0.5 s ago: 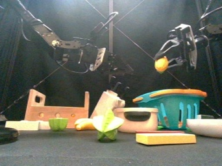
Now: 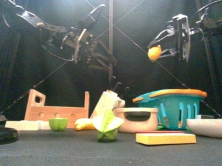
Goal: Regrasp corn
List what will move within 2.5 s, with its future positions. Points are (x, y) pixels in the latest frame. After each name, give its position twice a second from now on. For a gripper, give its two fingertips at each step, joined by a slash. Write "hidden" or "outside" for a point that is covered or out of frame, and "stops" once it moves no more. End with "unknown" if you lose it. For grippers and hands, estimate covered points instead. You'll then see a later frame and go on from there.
yellow toy corn: (155, 53) (133, 46) (111, 38) (103, 44) (99, 49) (98, 49)
left gripper: (116, 63)/(111, 70) (104, 45)/(102, 52) (92, 27)/(93, 35) (96, 42)/(94, 44) (106, 46)/(100, 47) (104, 46)/(100, 47)
right gripper: (147, 47)/(154, 58) (126, 39)/(130, 52) (105, 31)/(106, 46) (97, 38)/(99, 51) (95, 41)/(97, 54) (94, 42)/(96, 55)

